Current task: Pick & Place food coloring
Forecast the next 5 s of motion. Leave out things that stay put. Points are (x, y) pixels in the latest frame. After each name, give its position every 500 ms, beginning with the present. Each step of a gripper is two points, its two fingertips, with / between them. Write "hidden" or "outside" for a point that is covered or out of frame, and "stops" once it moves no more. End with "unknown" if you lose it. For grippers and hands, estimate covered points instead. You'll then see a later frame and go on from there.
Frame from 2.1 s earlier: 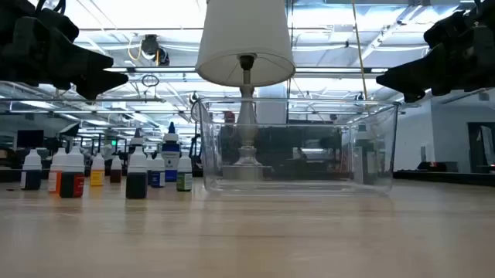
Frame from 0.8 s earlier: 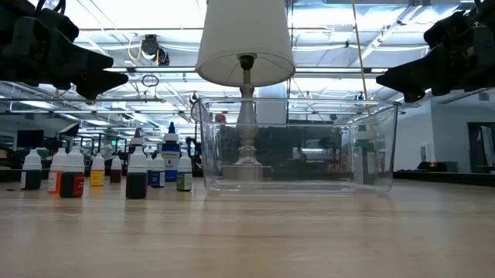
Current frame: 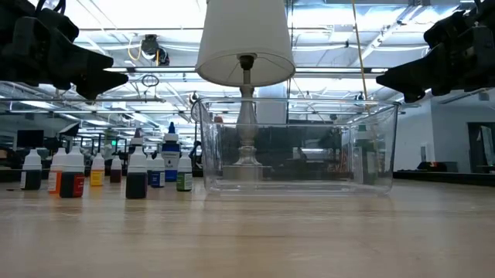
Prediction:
small brown food coloring bottle: (116, 170) (116, 170) (116, 170) (116, 170) (116, 170) (116, 170) (116, 170) (116, 170) (116, 170) (120, 161) (129, 139)
robot's left gripper: (130, 79)/(116, 63) (130, 79)/(116, 63) (130, 79)/(116, 63) (131, 78)/(121, 64) (125, 96)/(128, 77) (114, 109)/(129, 100) (110, 152)/(127, 151) (105, 166)/(118, 171) (107, 176)/(120, 180) (108, 177)/(116, 179) (117, 177)/(119, 178)

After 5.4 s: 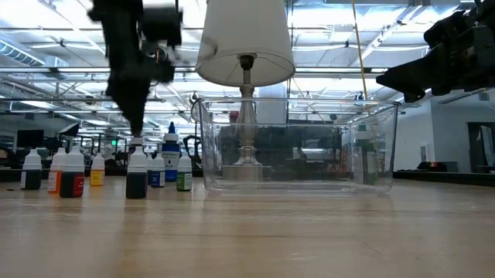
small brown food coloring bottle: (136, 121) (174, 129) (211, 137) (249, 145) (247, 160) (245, 168) stops
robot's left gripper: (141, 128)/(143, 128) (222, 56)/(222, 54) (239, 128)/(237, 128) (252, 154)/(250, 154) (245, 167)/(243, 167) (246, 164)/(240, 162) (227, 97)/(223, 94) (193, 128)/(192, 128) (188, 150)/(187, 152) (184, 164)/(184, 167) (188, 172)/(187, 175)

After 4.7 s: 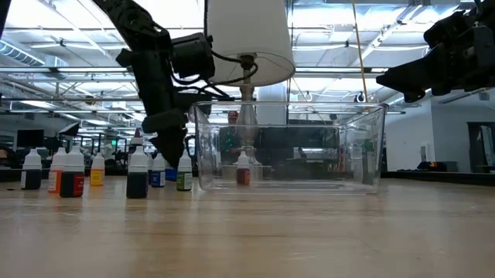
small orange food coloring bottle: hidden hidden hidden hidden (202, 97) (262, 42) (295, 73) (300, 132) (298, 156) (298, 161) (297, 167)
robot's left gripper: (185, 172)/(184, 175) (187, 173)/(186, 175) (183, 174)/(182, 176) (181, 167)/(180, 167) (204, 101)/(203, 100) (271, 29)/(271, 27) (309, 62)/(308, 60) (306, 148)/(305, 148) (304, 154)/(303, 154) (301, 167)/(300, 167) (301, 166)/(300, 166)

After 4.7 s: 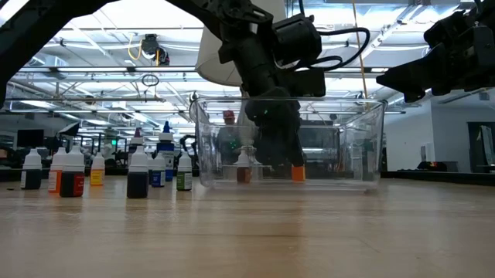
small black food coloring bottle: (149, 170) (149, 170) (149, 170) (149, 170) (149, 170) (149, 170) (149, 170) (149, 170) (149, 170) (150, 156) (181, 86)
robot's left gripper: (302, 167)/(301, 167) (300, 150)/(299, 149) (244, 76)/(244, 70) (160, 105)/(159, 107) (143, 154)/(148, 157) (148, 165)/(154, 167) (153, 164)/(160, 165) (150, 173)/(156, 175) (150, 173)/(156, 175) (152, 171)/(153, 171) (181, 87)/(181, 86)

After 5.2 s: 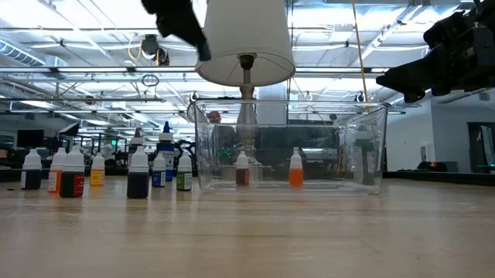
small black food coloring bottle: (202, 46) (265, 96) (277, 151) (277, 158) (275, 169) stops
robot's left gripper: (208, 48)/(208, 45) (270, 99)/(270, 97) (278, 156)/(279, 156) (277, 154)/(279, 153) (278, 133)/(281, 129) (233, 61)/(229, 52) (158, 131)/(152, 128) (117, 147)/(121, 142) (104, 164)/(113, 162) (91, 186)/(100, 188) (98, 184)/(100, 185)

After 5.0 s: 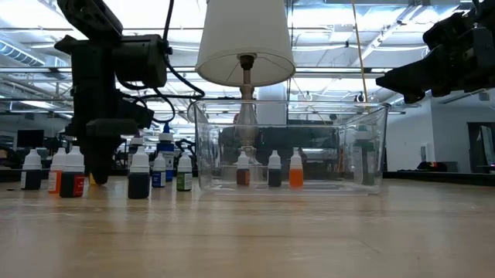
small yellow food coloring bottle: (97, 169) (167, 94) (202, 117) (229, 137) (228, 151) (229, 156) (231, 169) stops
robot's left gripper: (98, 184)/(100, 185) (181, 111)/(182, 110) (231, 107)/(231, 106) (234, 156)/(234, 156) (233, 170)/(234, 170) (235, 171)/(236, 171) (241, 146)/(242, 144) (205, 88)/(208, 86) (162, 140)/(165, 140) (155, 147)/(164, 147) (151, 171)/(160, 173)

